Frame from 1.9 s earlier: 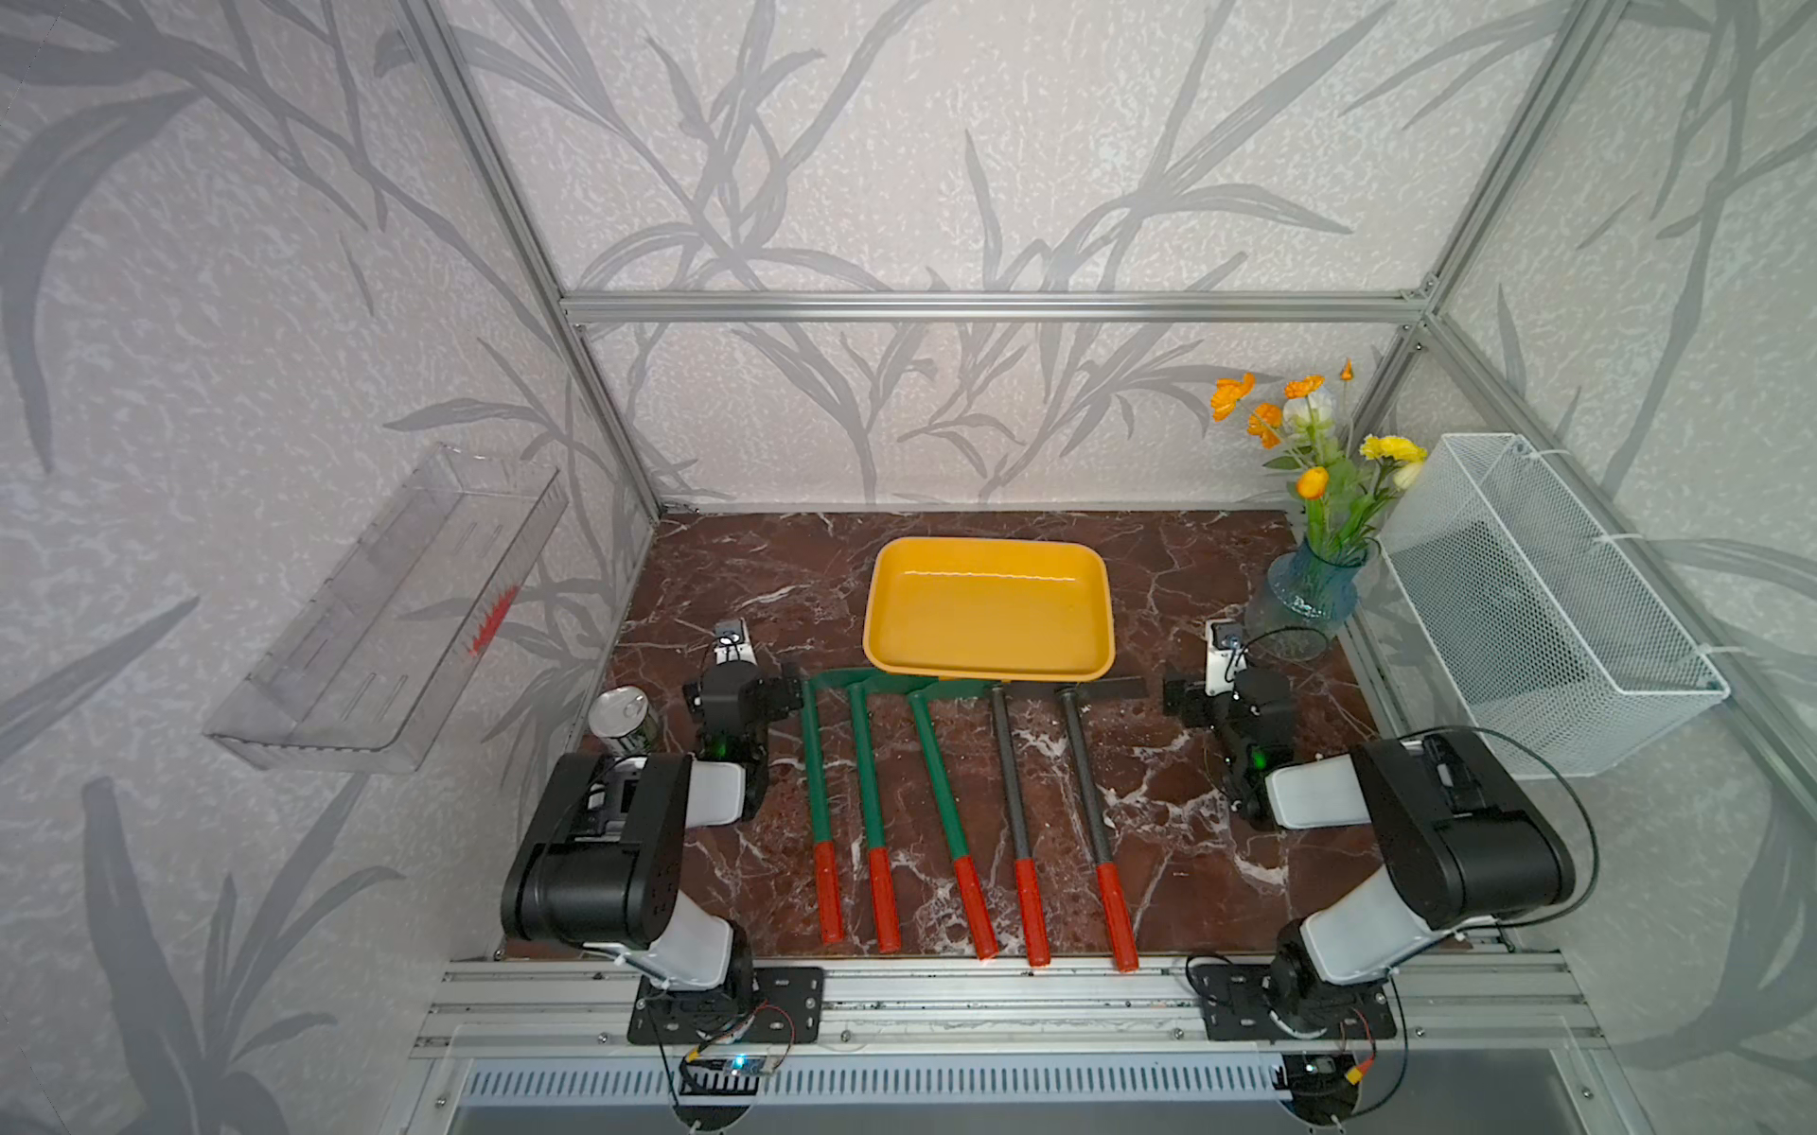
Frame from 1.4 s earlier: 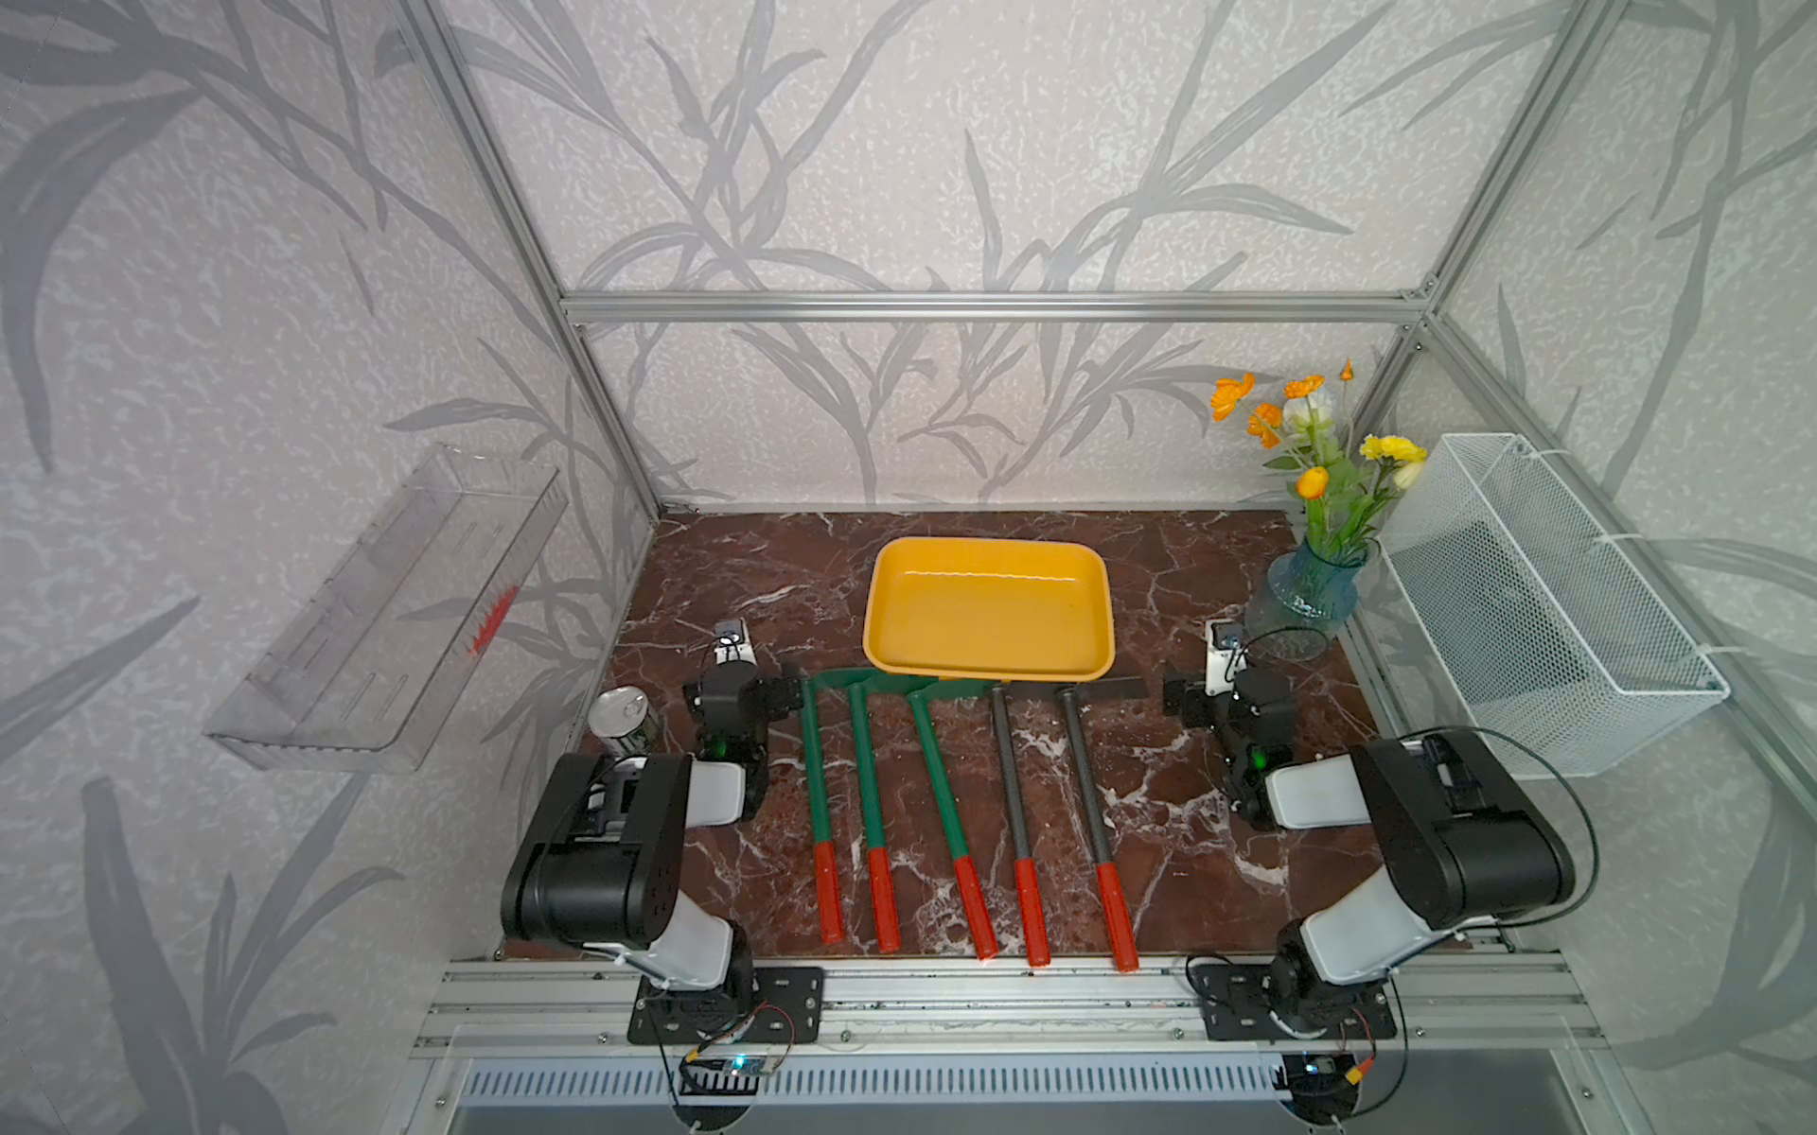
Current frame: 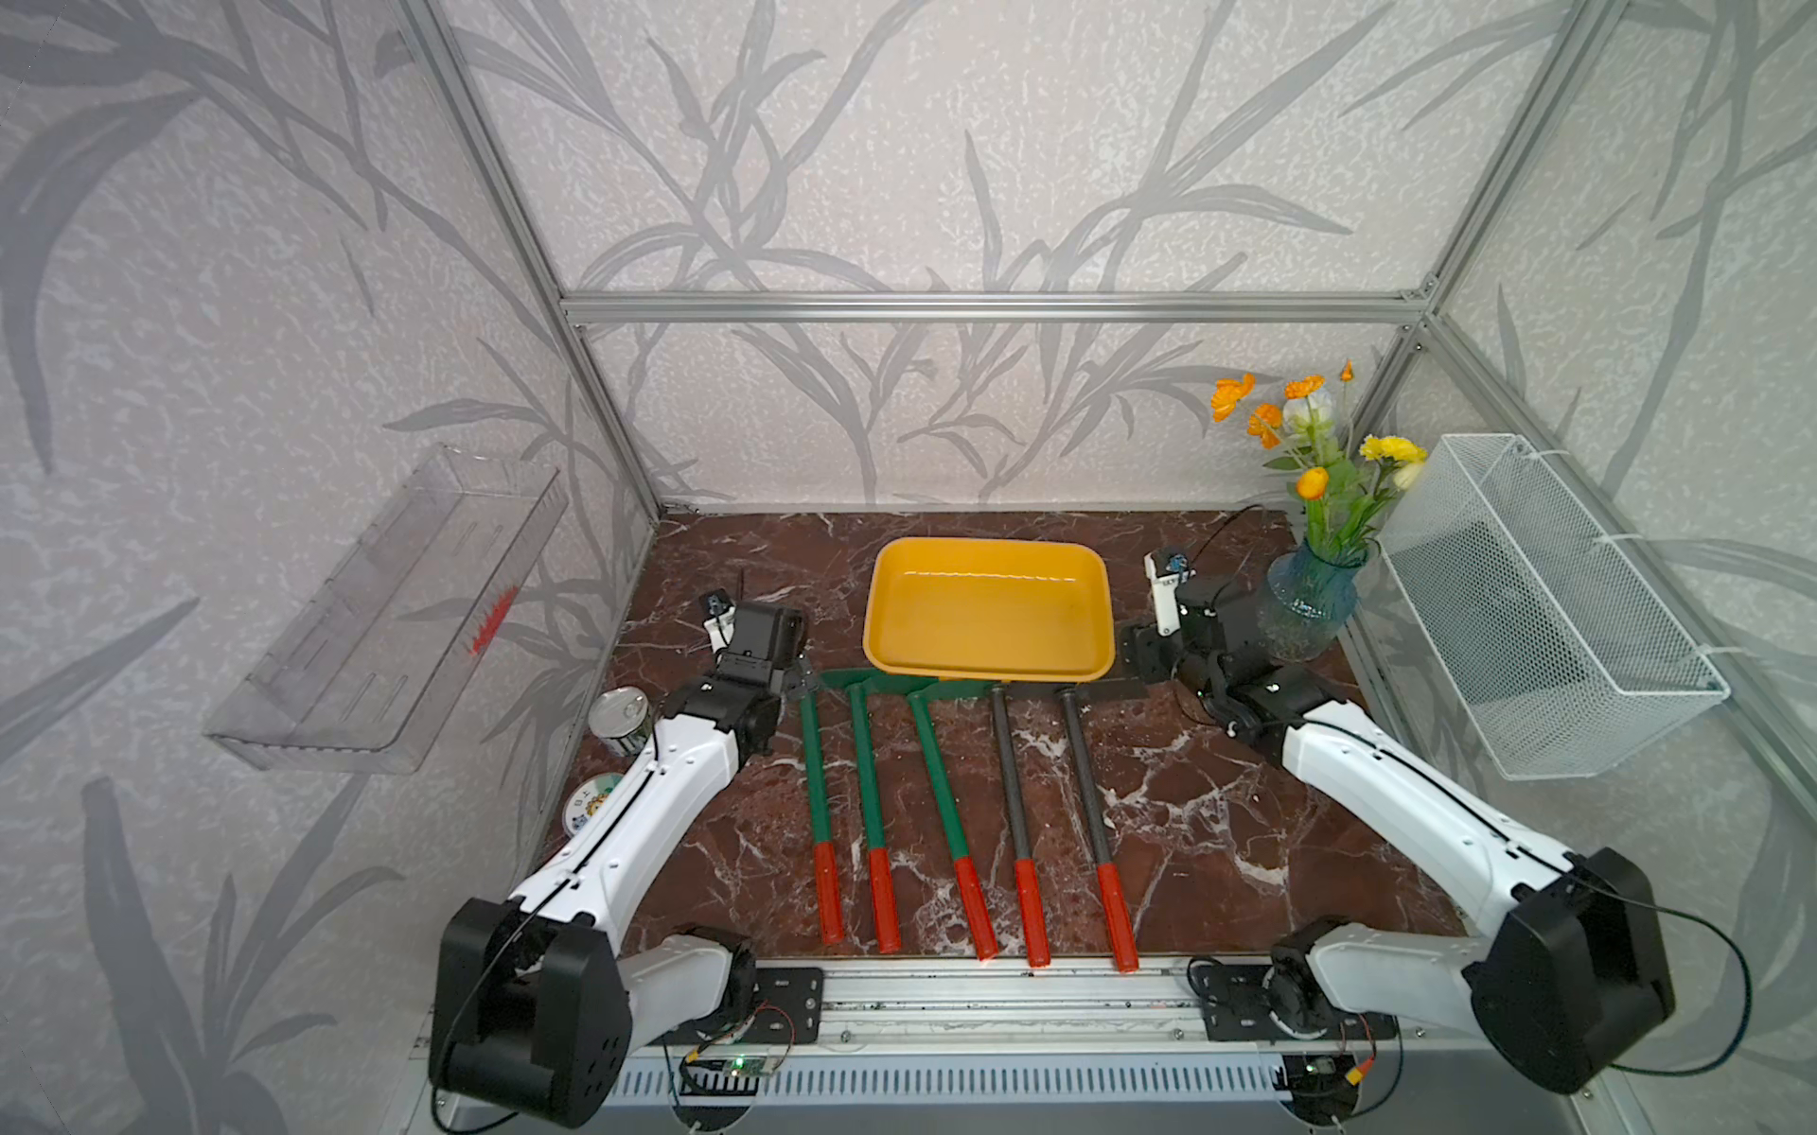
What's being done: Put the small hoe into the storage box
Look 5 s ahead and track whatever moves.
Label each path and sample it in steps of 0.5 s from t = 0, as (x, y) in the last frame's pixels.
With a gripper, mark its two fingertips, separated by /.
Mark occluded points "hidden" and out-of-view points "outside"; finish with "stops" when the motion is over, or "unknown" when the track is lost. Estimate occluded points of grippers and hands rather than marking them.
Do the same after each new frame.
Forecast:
robot's left gripper: (721, 693)/(783, 661) (766, 767)/(822, 741) (797, 782)/(837, 763) (797, 798)/(822, 784) (801, 796)/(810, 791) (775, 820)/(786, 812) (769, 794)/(781, 788) (783, 824)/(794, 817) (812, 815)/(841, 790) (817, 822)/(841, 798) (821, 827)/(842, 807)
robot's right gripper: (1116, 627)/(1176, 613) (1087, 653)/(1142, 636) (1092, 662)/(1148, 645) stops

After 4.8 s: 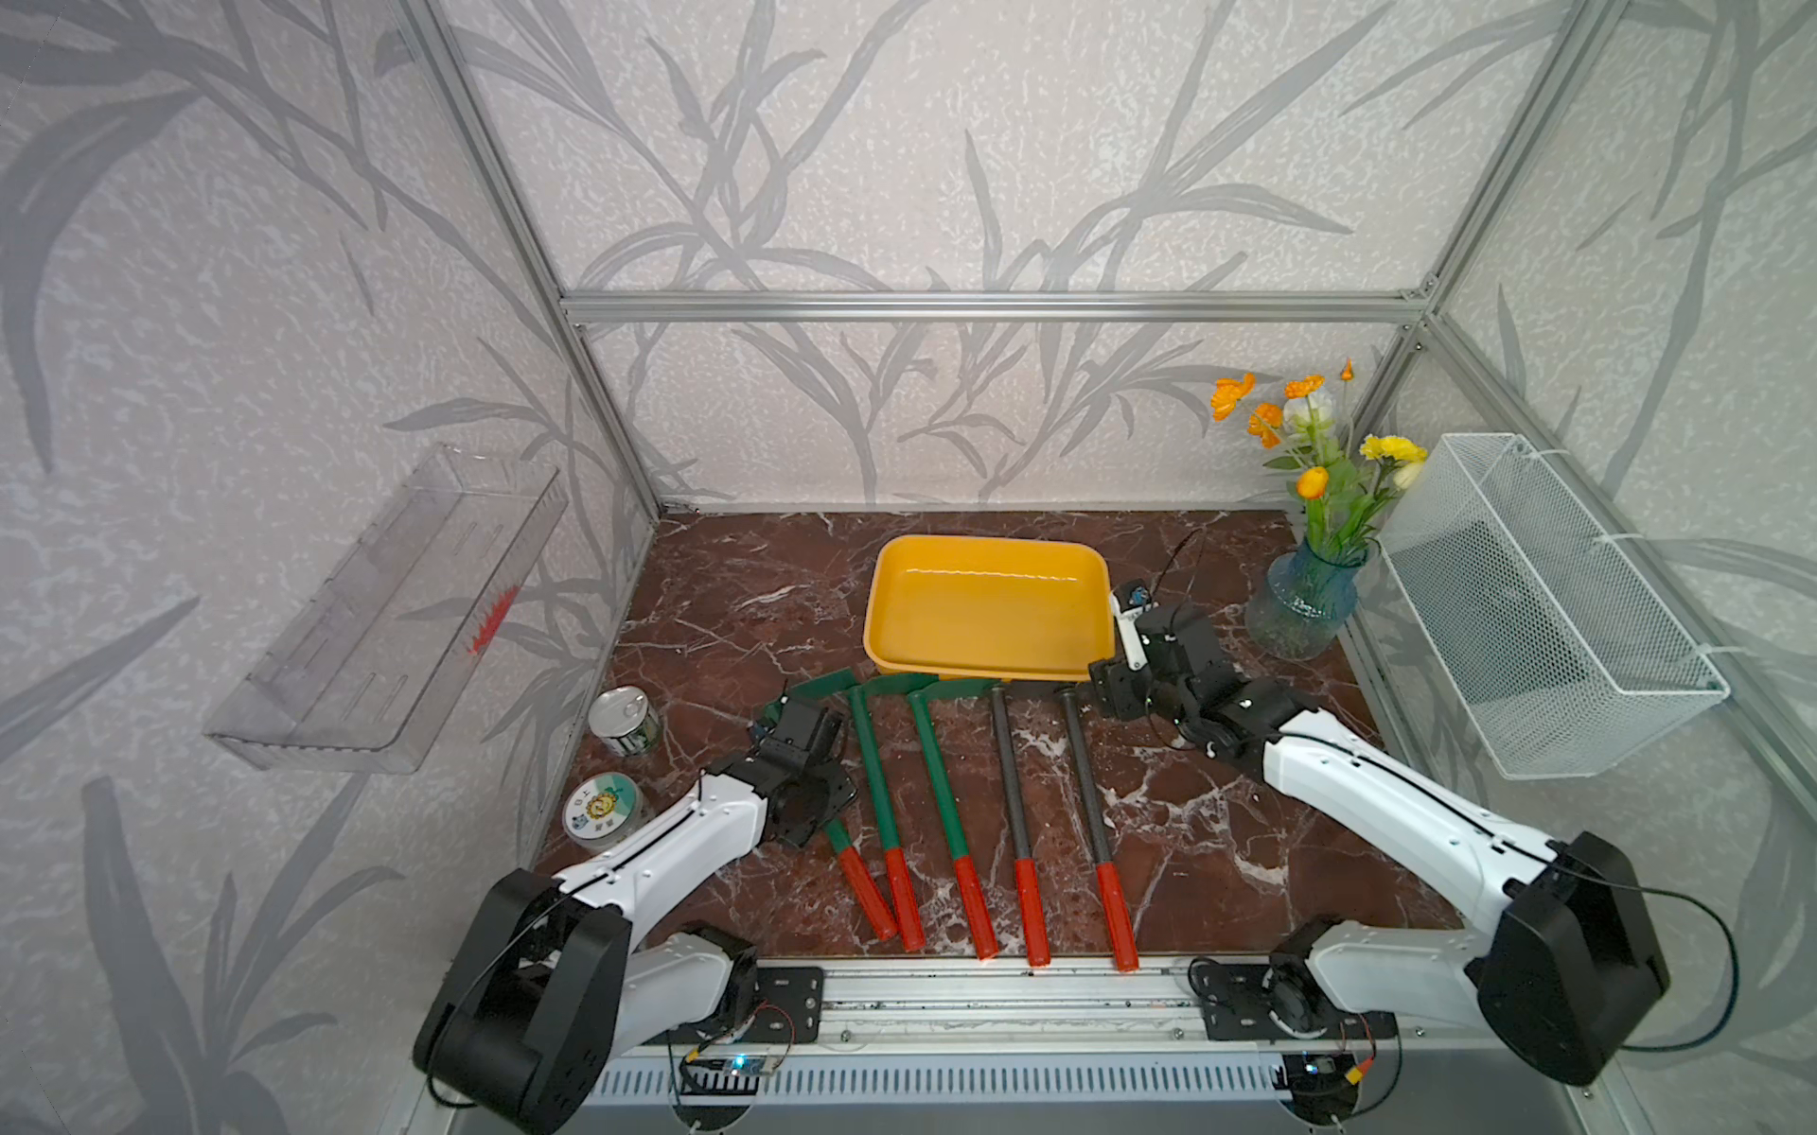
green hoe with red grip: (826, 800) (835, 803) (804, 823) (785, 838) (774, 848) (767, 854) (767, 854) (767, 854) (769, 854) (778, 841) (791, 809)
robot's left gripper: (819, 824)/(844, 801) (828, 827)/(839, 818) (799, 860)/(811, 851) (766, 787)/(780, 779) (762, 717)/(763, 717) (728, 754)/(756, 736) (747, 874)/(784, 842) (759, 893)/(798, 863) (753, 892)/(788, 863) (773, 888)/(797, 871) (785, 882)/(799, 874)
robot's right gripper: (1091, 670)/(1145, 653) (1103, 678)/(1157, 666) (1101, 675)/(1154, 665) (1092, 666)/(1144, 656) (1095, 667)/(1146, 655) (972, 691)/(1017, 663) (979, 693)/(1026, 671) (1014, 691)/(1060, 677) (1029, 693)/(1076, 680) (1052, 681)/(1100, 672) (1058, 681)/(1106, 673)

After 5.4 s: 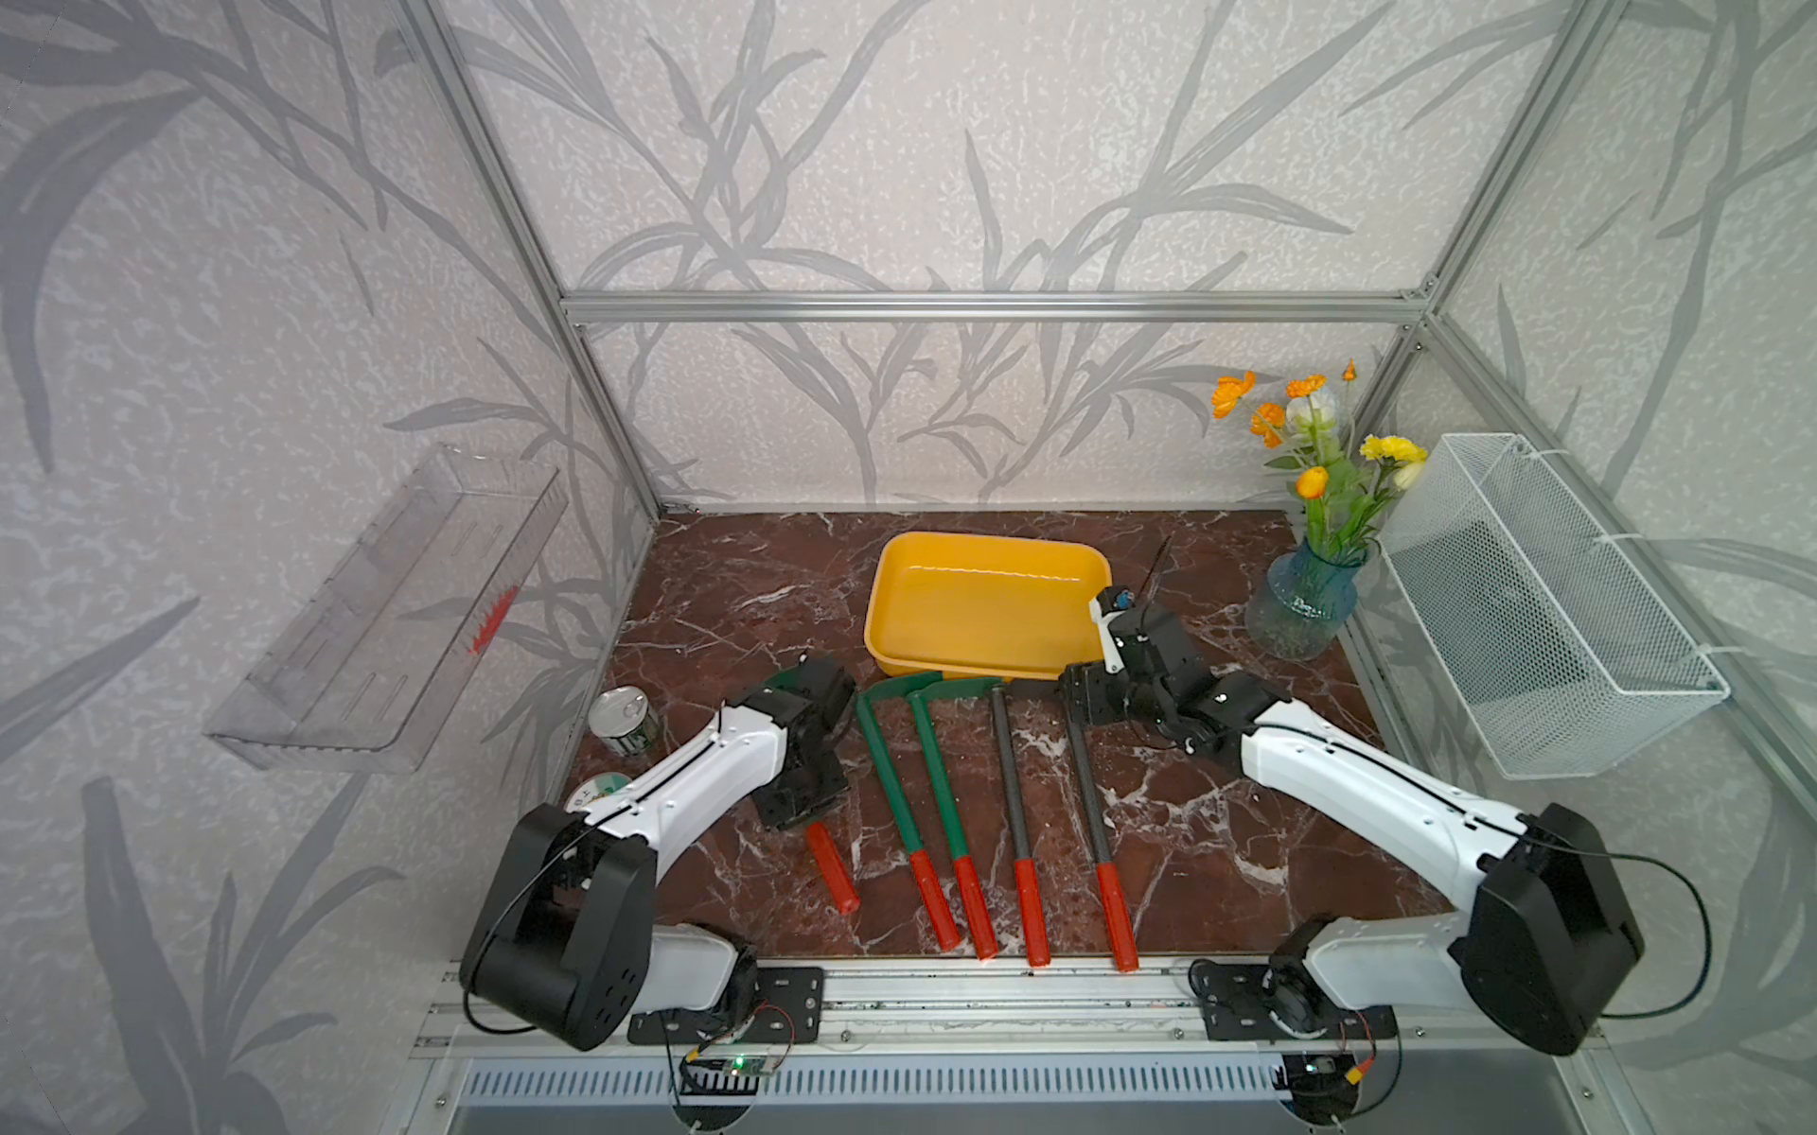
green hoe with red grip: (801, 786) (760, 714) (787, 576) (898, 516) (945, 545) (971, 571) (978, 582) stops
robot's left gripper: (800, 818)/(813, 810) (758, 732)/(773, 726) (763, 597)/(779, 592) (865, 536)/(876, 540) (915, 550)/(921, 558) (944, 566)/(948, 574) (954, 577)/(958, 586) (960, 554)/(971, 575) (906, 501)/(946, 537) (833, 541)/(888, 557) (823, 546)/(871, 548)
robot's right gripper: (1062, 681)/(1109, 673) (1065, 676)/(1113, 667) (1065, 666)/(1114, 658) (1111, 634)/(1161, 635) (1118, 633)/(1169, 635) (1104, 649)/(1152, 651) (1094, 654)/(1141, 656) (1086, 660)/(1131, 662) (1075, 660)/(1119, 661) (1012, 629)/(1051, 621) (948, 615)/(981, 602)

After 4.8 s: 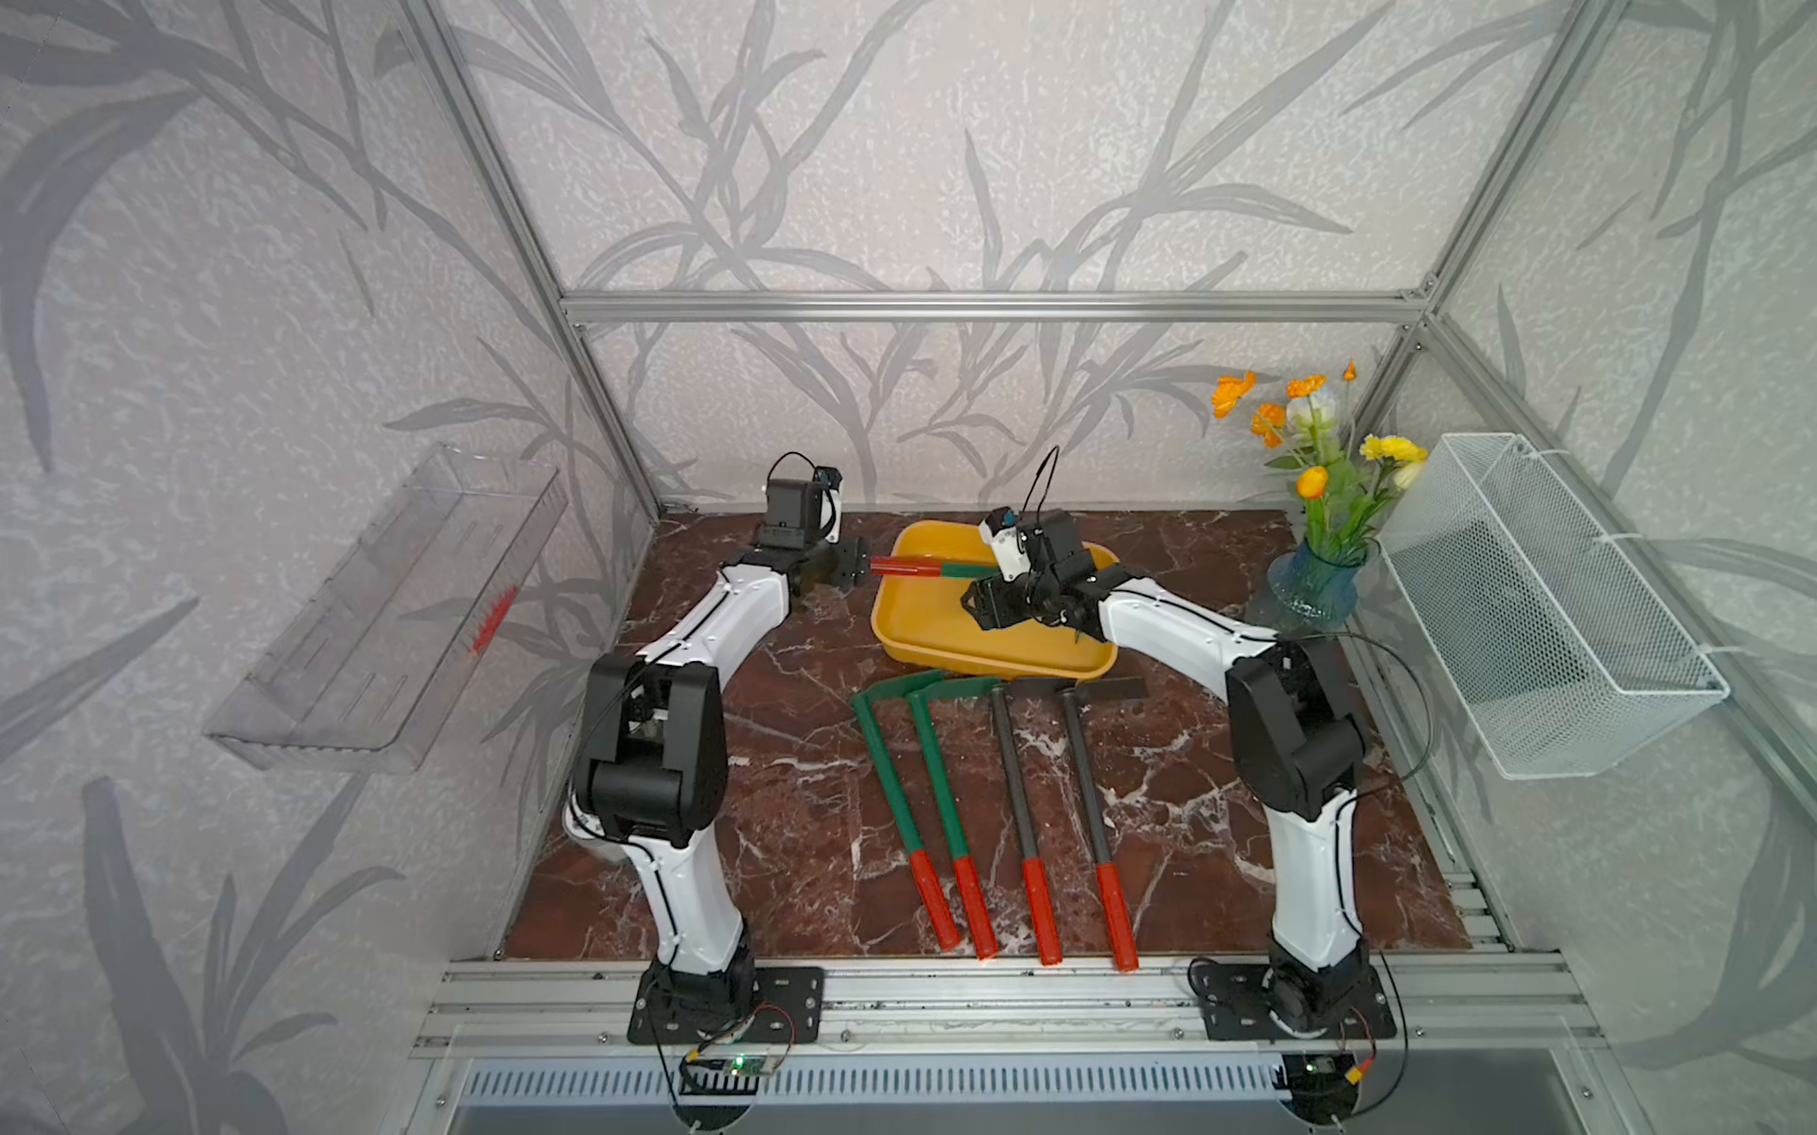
robot's left gripper: (819, 549)/(869, 553) (842, 553)/(888, 555) (871, 556)/(914, 557) (885, 537)/(928, 541) (839, 534)/(889, 540) (868, 626)/(915, 631) (875, 642)/(921, 648) (861, 619)/(910, 623) (855, 610)/(904, 613) (853, 610)/(901, 613) (802, 611)/(857, 599)
robot's right gripper: (961, 603)/(995, 591) (938, 629)/(969, 614) (941, 648)/(972, 634) (944, 655)/(975, 642) (930, 618)/(962, 606) (918, 604)/(950, 595) (910, 583)/(942, 577) (935, 618)/(969, 608) (985, 586)/(1020, 578) (1007, 603)/(1042, 593) (1013, 522)/(1053, 510)

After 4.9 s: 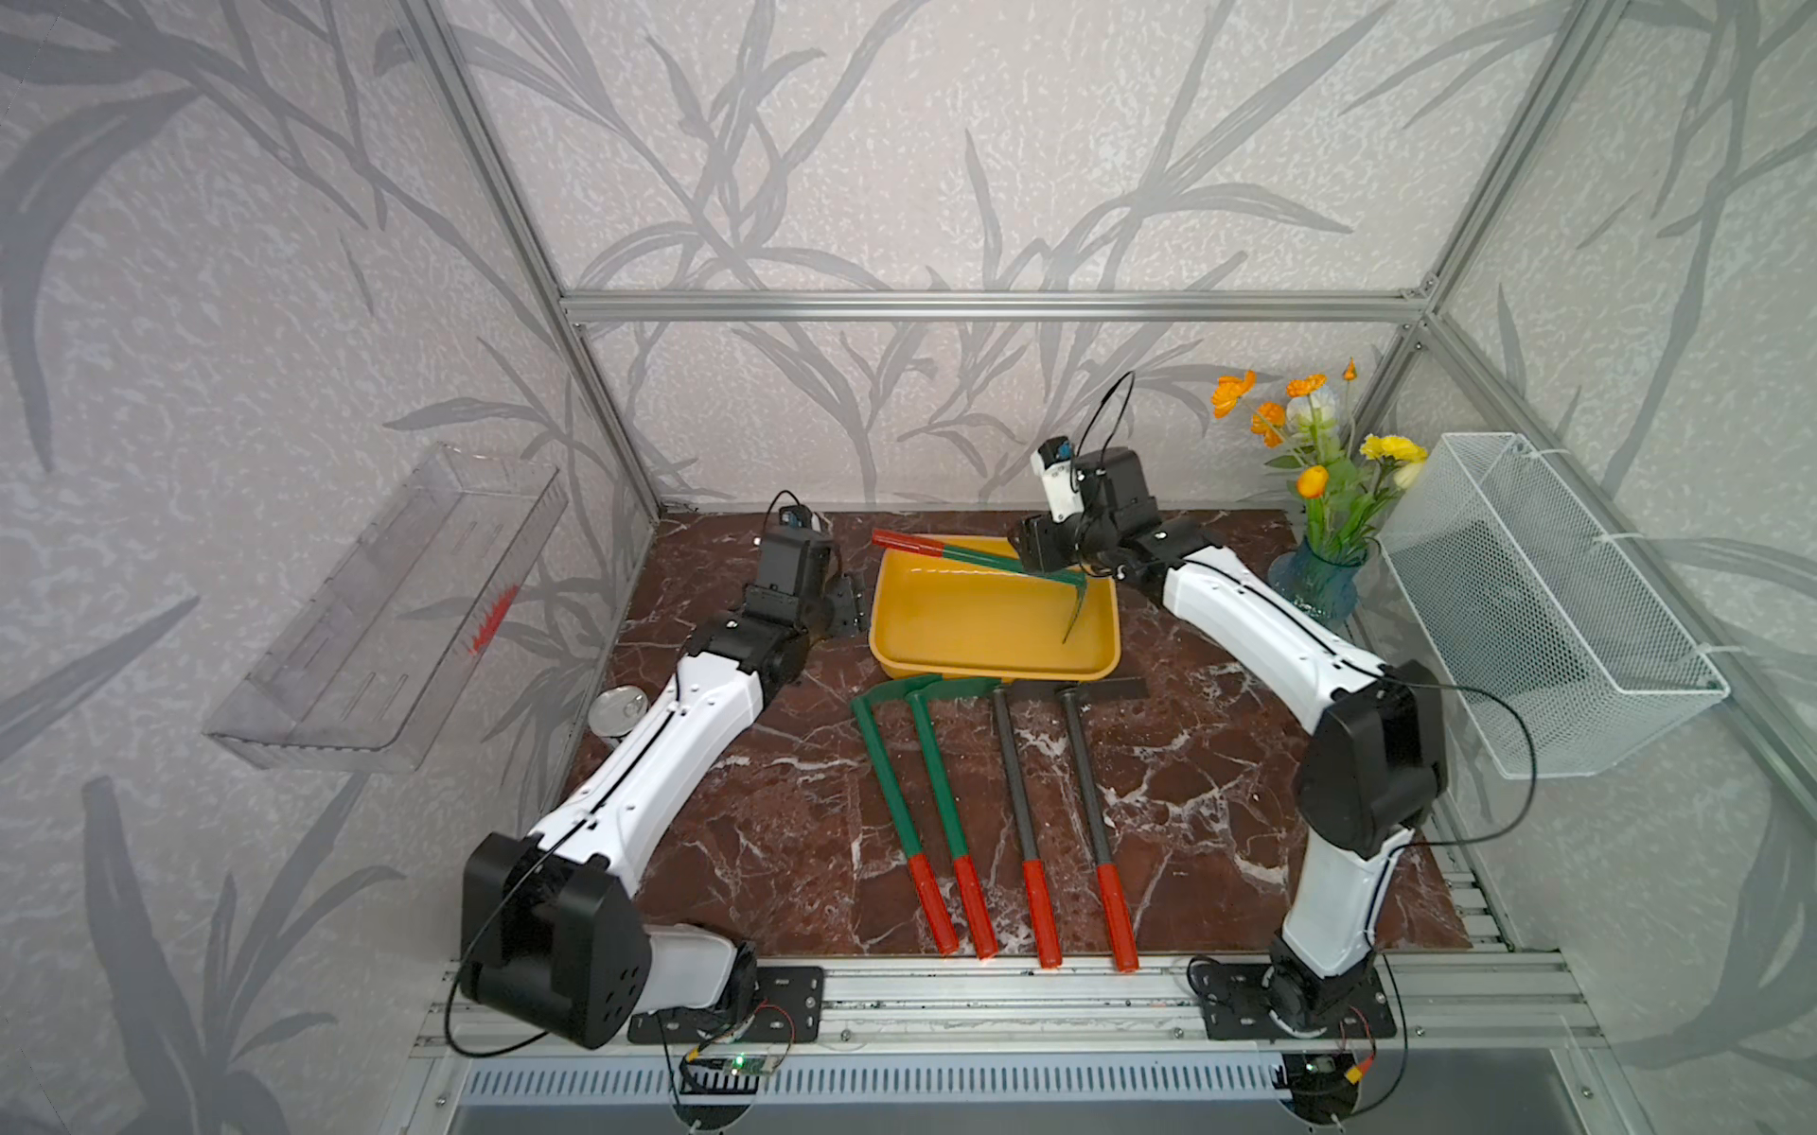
green hoe with red grip: (900, 812) (900, 812) (904, 809) (909, 807) (911, 806) (909, 807) (901, 807) (885, 815) (859, 831) stops
robot's left gripper: (805, 602)/(859, 593) (823, 819)/(876, 796) (872, 837)/(914, 807) (903, 816)/(935, 788) (889, 834)/(917, 812) (895, 829)/(917, 812) (893, 827)/(906, 817) (859, 840)/(871, 831) (836, 847)/(849, 840) (847, 843)/(873, 830) (853, 841)/(874, 832)
robot's right gripper: (1009, 537)/(1048, 525) (1030, 579)/(1069, 566) (1032, 594)/(1070, 582) (1039, 589)/(1078, 580) (1066, 605)/(1103, 602) (1076, 593)/(1111, 593) (1081, 596)/(1115, 598) (1078, 600)/(1111, 602) (1038, 606)/(1073, 600) stops

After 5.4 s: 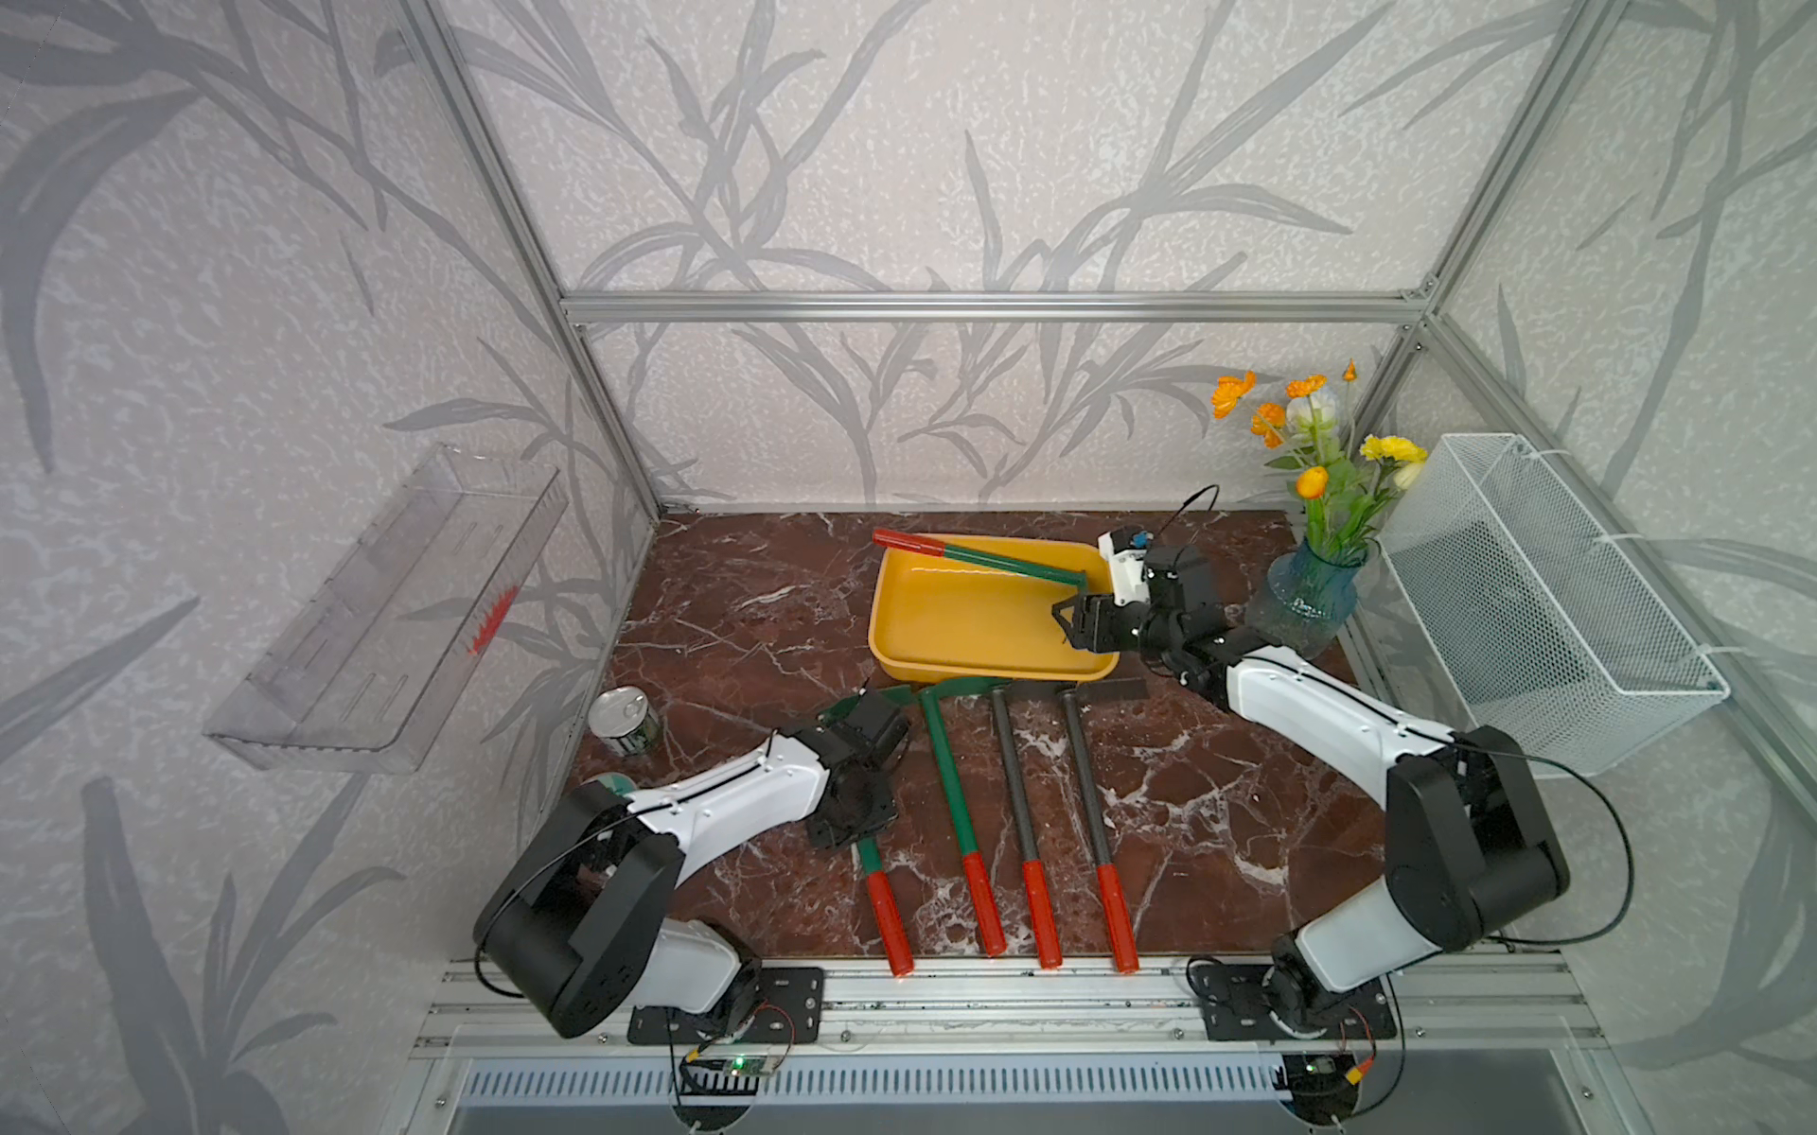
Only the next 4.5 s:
green hoe with red grip: (866, 826) (831, 855) (826, 822) (844, 820) (852, 818) (857, 817) (862, 817) (863, 826) (859, 835) (869, 843)
robot's left gripper: (856, 841)/(869, 835) (815, 859)/(830, 853) (805, 822)/(820, 816) (831, 819)/(845, 814) (846, 816)/(860, 810) (849, 818)/(863, 813) (855, 815)/(868, 810) (856, 819)/(869, 815) (846, 829)/(859, 824) (837, 833)/(865, 821)
robot's right gripper: (1053, 610)/(1088, 608) (1056, 606)/(1089, 605) (1054, 613)/(1088, 612) (1053, 618)/(1086, 617) (938, 682)/(958, 685) (883, 750)/(904, 757) (847, 775)/(872, 782) (844, 772)/(856, 777) (836, 775)/(843, 778) (849, 784)/(858, 787)

